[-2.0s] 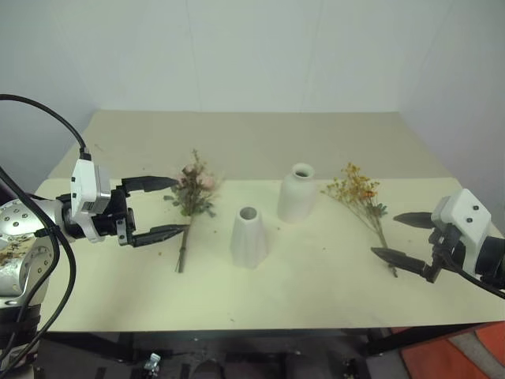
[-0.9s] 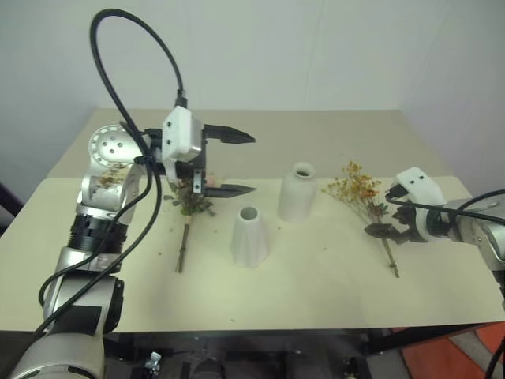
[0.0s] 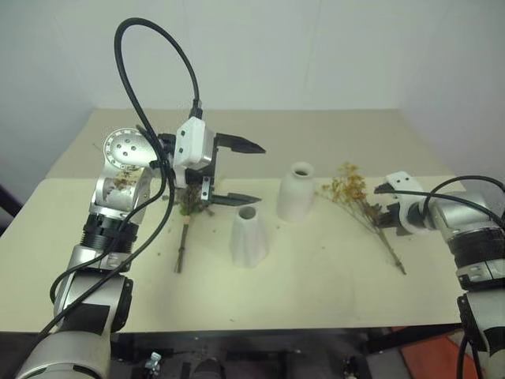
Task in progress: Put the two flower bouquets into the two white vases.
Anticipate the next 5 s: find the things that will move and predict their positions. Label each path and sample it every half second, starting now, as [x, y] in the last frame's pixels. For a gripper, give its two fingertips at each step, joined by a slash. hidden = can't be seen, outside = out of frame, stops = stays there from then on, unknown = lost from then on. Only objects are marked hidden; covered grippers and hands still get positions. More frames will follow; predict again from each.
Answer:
yellow flower bouquet: [360, 206] [378, 137] [376, 41] [350, 45] [331, 66] [316, 109] [307, 134] [308, 132] [311, 132] stops
left gripper: [266, 152]/[262, 200] [262, 148]/[259, 196] [238, 152]/[242, 193] [232, 160]/[240, 199] [230, 162]/[238, 201] [228, 161]/[237, 200] [215, 159]/[229, 194] [190, 166]/[210, 193] [176, 195]/[191, 214] [176, 209]/[195, 226] [179, 212]/[202, 224]
right gripper: [372, 192]/[371, 221] [390, 146]/[385, 167] [374, 69]/[368, 69] [338, 82]/[333, 84] [320, 114]/[316, 116] [311, 140]/[297, 145] [323, 156]/[293, 169] [336, 167]/[310, 191] [320, 171]/[305, 207] [311, 172]/[299, 211] [309, 170]/[294, 209]

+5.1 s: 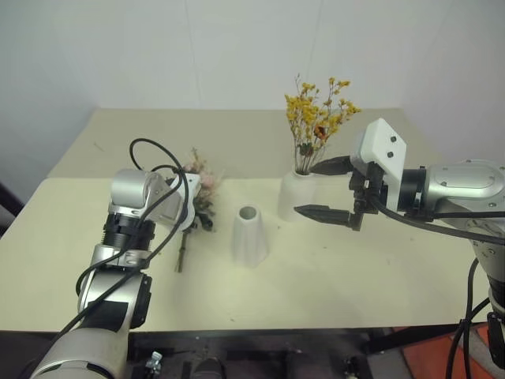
pink rose bouquet: [191, 201] [196, 194] [195, 146] [196, 93] [197, 41] [225, 62] [242, 76] [239, 76] [235, 76] [237, 76] [240, 79]
left gripper: [180, 212]/[204, 223] [188, 212]/[193, 215] [196, 172]/[201, 175] [208, 128]/[213, 130] [220, 84]/[224, 86] [243, 110]/[246, 113] [257, 132]/[260, 136] [254, 134]/[257, 138] [250, 134]/[252, 138] [252, 135]/[255, 139] [254, 138]/[257, 142]
right gripper: [309, 170]/[294, 208] [308, 174]/[293, 212] [316, 179]/[299, 215] [326, 184]/[306, 220] [335, 189]/[313, 224] [339, 190]/[316, 224] [341, 192]/[316, 225] [339, 194]/[315, 227] stops

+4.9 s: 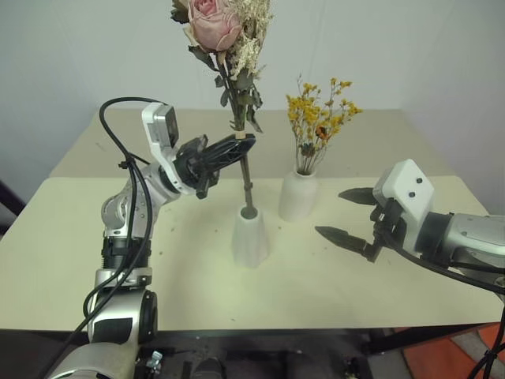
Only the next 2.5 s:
pink rose bouquet: [238, 76] [245, 94] [249, 110] [253, 129] [252, 128] [251, 152]
left gripper: [253, 135]/[256, 139] [257, 151]/[260, 156] [256, 163]/[261, 173] [254, 176]/[261, 191] [251, 177]/[251, 210] [221, 191]/[223, 224]
right gripper: [338, 195]/[315, 227] [338, 197]/[314, 230] [332, 200]/[310, 234] [327, 203]/[307, 239] [329, 204]/[309, 240] [334, 202]/[315, 239]

